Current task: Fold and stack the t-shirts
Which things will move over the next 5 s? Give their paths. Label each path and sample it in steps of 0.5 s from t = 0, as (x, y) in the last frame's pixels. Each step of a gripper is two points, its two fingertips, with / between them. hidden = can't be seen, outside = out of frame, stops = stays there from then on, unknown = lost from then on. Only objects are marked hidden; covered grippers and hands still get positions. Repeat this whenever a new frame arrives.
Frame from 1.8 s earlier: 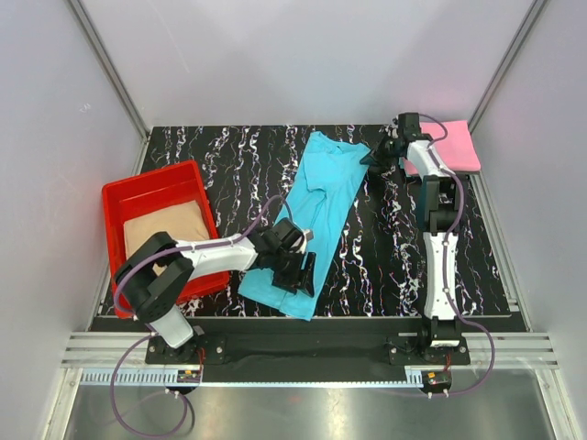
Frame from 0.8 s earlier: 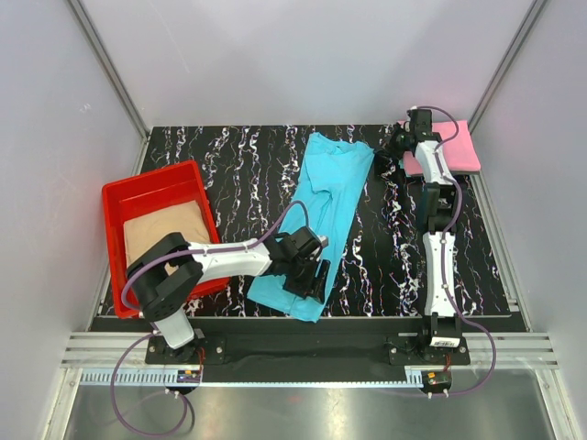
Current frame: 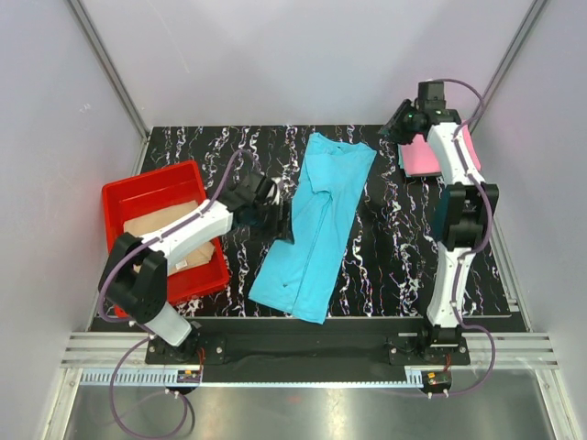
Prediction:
robot's left gripper: (275, 242)/(294, 242) (260, 279)/(279, 279) (261, 281)/(280, 279) (264, 290)/(283, 286) (255, 270)/(276, 268) (253, 278)/(273, 278) (258, 279)/(278, 278) (252, 283)/(271, 282) (252, 284)/(270, 283) (253, 282)/(270, 282) (257, 285)/(274, 284)
robot's right gripper: (379, 134)/(385, 139) (332, 160)/(337, 165) (318, 157)/(319, 158) (315, 151)/(317, 154) (335, 140)/(345, 147) (351, 272)/(361, 277) (335, 287)/(335, 287) (339, 291)/(340, 292) (337, 301)/(342, 304) (337, 310)/(340, 311) (340, 311)/(340, 311)

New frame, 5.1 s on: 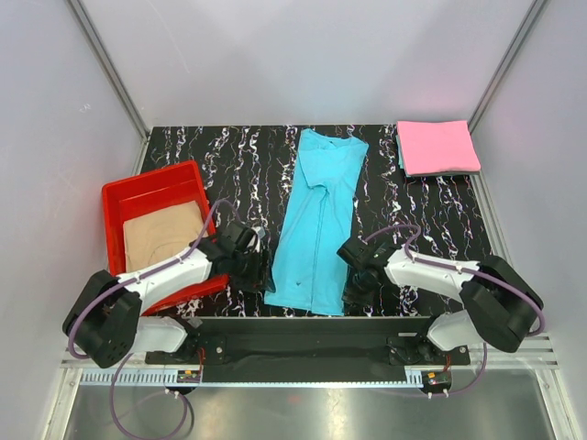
turquoise t-shirt: (318, 225) (323, 226) (324, 227) (324, 227) (325, 227) (326, 225) (326, 214) (327, 203) (326, 194) stops
robot's left gripper: (258, 290)/(275, 289) (268, 303)/(280, 304) (275, 305)/(280, 305) (276, 307)/(283, 307) (282, 311)/(285, 311) (288, 308)/(288, 308) (293, 279)/(293, 279) (299, 237)/(299, 237) (293, 199)/(293, 199) (298, 187)/(298, 187) (298, 185)/(298, 184)
robot's right gripper: (345, 311)/(345, 311) (356, 314)/(356, 314) (357, 314)/(357, 314) (360, 314)/(360, 314) (360, 314)/(360, 314) (360, 309)/(360, 309) (356, 285)/(356, 285) (356, 243)/(356, 243) (357, 207)/(357, 207) (362, 195)/(362, 195) (359, 189)/(359, 189)

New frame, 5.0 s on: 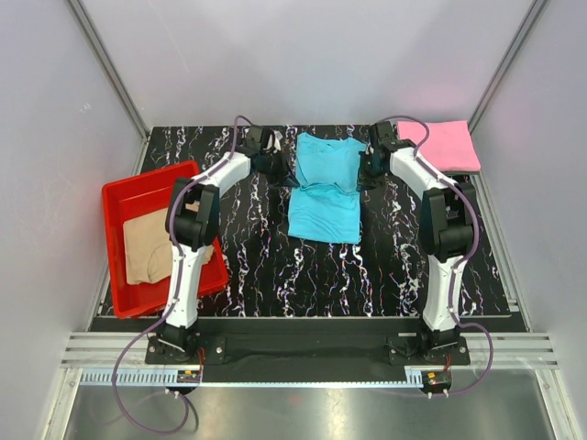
robot's left gripper: (298, 185)/(298, 184) (279, 179)/(288, 175) (296, 194)/(303, 191) (298, 183)/(304, 179) (282, 185)/(288, 180) (284, 222)/(291, 219) (287, 235)/(291, 233) (279, 235)/(285, 233) (298, 218)/(302, 216) (297, 226)/(300, 224) (290, 223)/(299, 219)
robot's right gripper: (359, 189)/(359, 189) (357, 183)/(364, 185) (353, 195)/(358, 196) (360, 201)/(364, 202) (360, 199)/(370, 202) (359, 234)/(368, 238) stops

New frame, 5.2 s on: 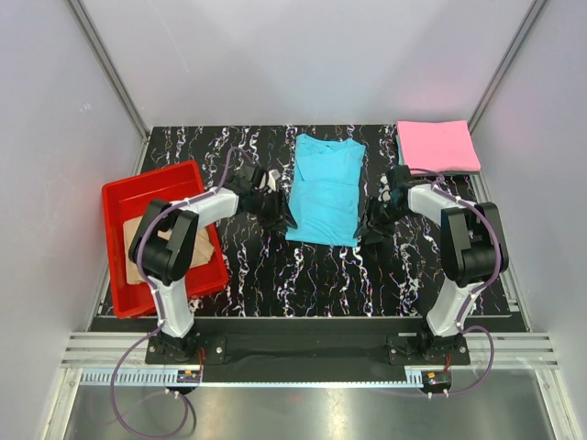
turquoise t-shirt: (325, 192) (325, 192) (326, 199) (327, 218) (327, 229) (328, 231) (329, 231) (329, 221) (329, 210) (331, 201) (333, 194)
robot's left gripper: (288, 230)/(297, 226) (287, 240)/(289, 240) (289, 241)/(289, 241) (291, 271)/(291, 271) (291, 280)/(291, 280) (288, 277)/(288, 277) (289, 283)/(289, 283) (293, 242)/(293, 242) (295, 192)/(295, 192) (308, 157)/(308, 157) (320, 150)/(324, 147)
robot's right gripper: (355, 237)/(365, 242) (353, 243)/(360, 248) (356, 247)/(356, 247) (364, 275)/(364, 275) (368, 284)/(368, 284) (371, 283)/(371, 283) (368, 292)/(368, 292) (366, 254)/(366, 254) (371, 207)/(371, 207) (372, 184)/(372, 184) (378, 181)/(383, 183)

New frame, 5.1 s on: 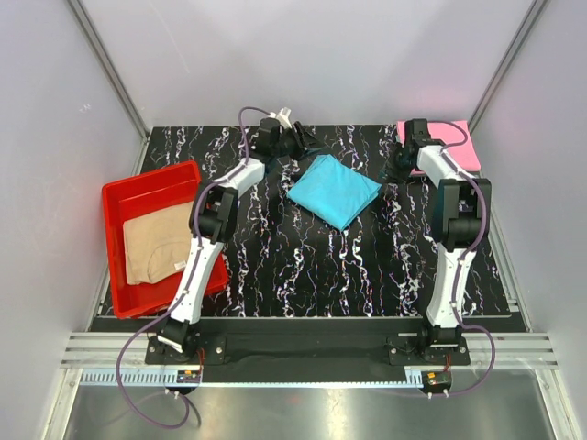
turquoise t-shirt: (334, 192) (334, 192) (335, 192) (341, 192) (335, 194) (334, 194) (335, 200) (329, 224) stops
robot's left gripper: (318, 150)/(323, 145) (302, 163)/(308, 160) (323, 199)/(331, 198) (313, 211)/(321, 209) (292, 191)/(303, 188) (289, 205)/(299, 204) (295, 211)/(295, 211) (282, 249)/(289, 246) (288, 199)/(300, 197) (290, 202)/(306, 201) (305, 203)/(309, 202)
robot's right gripper: (380, 177)/(386, 181) (372, 182)/(386, 192) (374, 198)/(374, 199) (378, 196)/(382, 199) (366, 193)/(378, 203) (350, 222)/(361, 229) (355, 232)/(355, 232) (365, 255)/(370, 258) (364, 225)/(378, 232) (362, 220)/(375, 226) (360, 215)/(372, 221)

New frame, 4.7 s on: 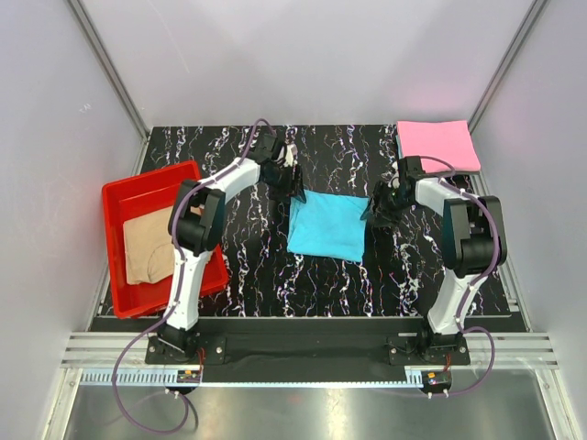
robot's left gripper: (291, 203)/(306, 201) (309, 202)/(309, 202) (306, 201)/(306, 201) (302, 201)/(309, 195) (299, 197)/(307, 192) (308, 193)/(316, 189) (313, 193)/(314, 193) (311, 192)/(312, 192) (311, 192)/(312, 191) (301, 182)/(307, 177) (295, 194)/(301, 192)
robot's right gripper: (362, 218)/(375, 225) (359, 211)/(371, 218) (365, 210)/(373, 216) (362, 208)/(372, 215) (362, 205)/(374, 214) (362, 203)/(373, 212) (364, 206)/(370, 210) (367, 201)/(374, 209) (366, 199)/(373, 207) (369, 200)/(382, 210) (368, 197)/(382, 208)

